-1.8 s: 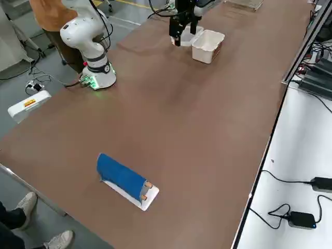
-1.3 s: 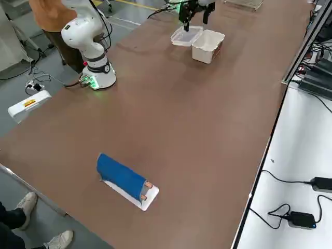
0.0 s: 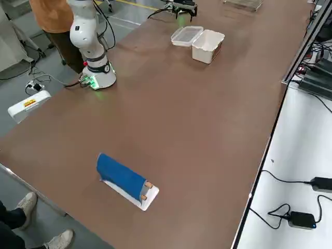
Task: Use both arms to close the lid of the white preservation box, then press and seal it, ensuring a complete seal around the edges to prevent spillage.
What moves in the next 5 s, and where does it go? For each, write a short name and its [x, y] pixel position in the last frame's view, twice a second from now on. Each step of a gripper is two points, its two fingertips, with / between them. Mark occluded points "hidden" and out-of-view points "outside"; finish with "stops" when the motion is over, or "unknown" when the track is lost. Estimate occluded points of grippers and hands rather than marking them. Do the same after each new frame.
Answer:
robot's left gripper: outside [251, 3]/[251, 3] [247, 11]/[246, 11] stops
robot's right gripper: [177, 18]/[190, 21] [170, 23]/[182, 25] [171, 29]/[183, 31] [174, 32]/[182, 33] [174, 33]/[180, 34] [175, 34]/[178, 34] [177, 35]/[178, 35] [177, 34]/[179, 34] [178, 31]/[179, 32] [178, 28]/[179, 28] [180, 24]/[181, 24]

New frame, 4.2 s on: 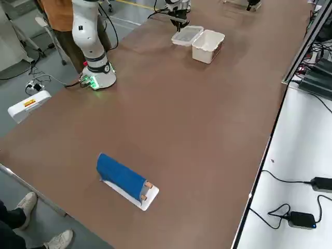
translucent white box lid: [188, 36] [188, 33] [189, 31] [190, 29] [192, 27] [196, 28] [203, 32] [209, 37] stops
robot's left gripper: [248, 9]/[248, 9] [248, 9]/[248, 9] [247, 11]/[246, 10] [247, 10]/[247, 10] [248, 9]/[248, 9] [249, 9]/[249, 9] [251, 8]/[250, 8] [250, 9]/[250, 9] [247, 14]/[247, 14] [235, 15]/[235, 15] [227, 20]/[227, 20]
robot's right gripper: [178, 31]/[179, 31] [179, 26]/[180, 26] [180, 22]/[181, 22] [184, 17]/[185, 18] [188, 15]/[188, 15] [197, 13]/[198, 13] [206, 17]/[207, 17] [216, 25]/[219, 25] [215, 25]/[221, 26] [211, 31]/[211, 31] [213, 35]/[213, 35]

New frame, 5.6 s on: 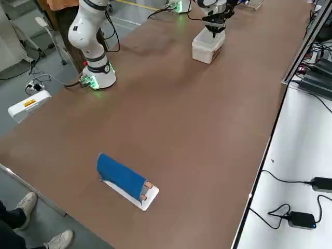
robot's left gripper: [223, 23]/[223, 23] [220, 26]/[220, 26] [218, 30]/[218, 30] [218, 31]/[218, 31] [217, 33]/[217, 33] [217, 33]/[217, 33] [217, 33]/[217, 33] [218, 33]/[218, 33] [217, 34]/[217, 34] [217, 34]/[217, 34] [219, 26]/[219, 26]

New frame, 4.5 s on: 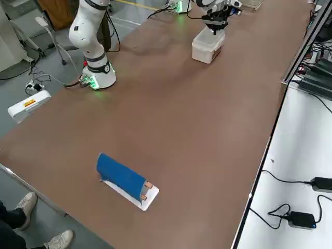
robot's left gripper: [217, 34]/[217, 34] [219, 26]/[219, 26] [229, 15]/[229, 15] [221, 18]/[221, 18] [211, 32]/[211, 32] [209, 37]/[209, 37] [208, 40]/[207, 40] stops
robot's right gripper: [214, 34]/[214, 34] [214, 34]/[215, 34] [214, 34]/[214, 34] [208, 43]/[208, 43] [203, 51]/[203, 51] [200, 51]/[200, 51] stops

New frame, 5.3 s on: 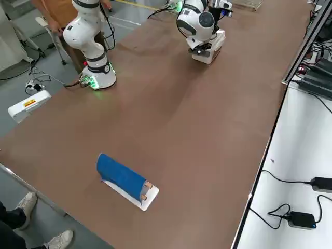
robot's left gripper: [208, 40]/[208, 40] [209, 40]/[208, 40] [209, 40]/[209, 40] [209, 40]/[209, 40] [211, 40]/[211, 40] [215, 36]/[215, 35] [217, 28]/[217, 28] [215, 29]/[215, 29] stops
robot's right gripper: [199, 50]/[199, 50] [199, 51]/[199, 51] [199, 51]/[199, 51] [199, 51]/[199, 51] [199, 51]/[199, 51] [203, 46]/[203, 46] [216, 39]/[216, 39] [228, 45]/[228, 45] [225, 45]/[226, 44] [223, 47]/[223, 47] [222, 46]/[223, 46]

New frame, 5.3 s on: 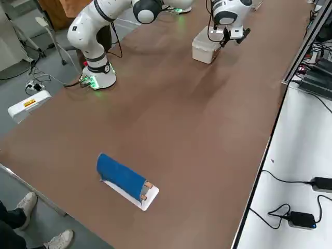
robot's left gripper: [215, 29]/[215, 29] [215, 29]/[215, 29] [215, 29]/[215, 29] [215, 29]/[215, 29] [215, 29]/[215, 29] [215, 29]/[215, 29] [216, 29]/[215, 29] [221, 27]/[221, 27] [232, 13]/[231, 13] outside outside
robot's right gripper: [222, 46]/[222, 46] [221, 45]/[221, 45] [221, 45]/[221, 45] [220, 45]/[221, 45] [220, 45]/[221, 45] [220, 45]/[220, 45] [219, 44]/[219, 44] [219, 44]/[219, 44] [220, 44]/[220, 43] [227, 40]/[228, 40] [224, 36]/[228, 32]

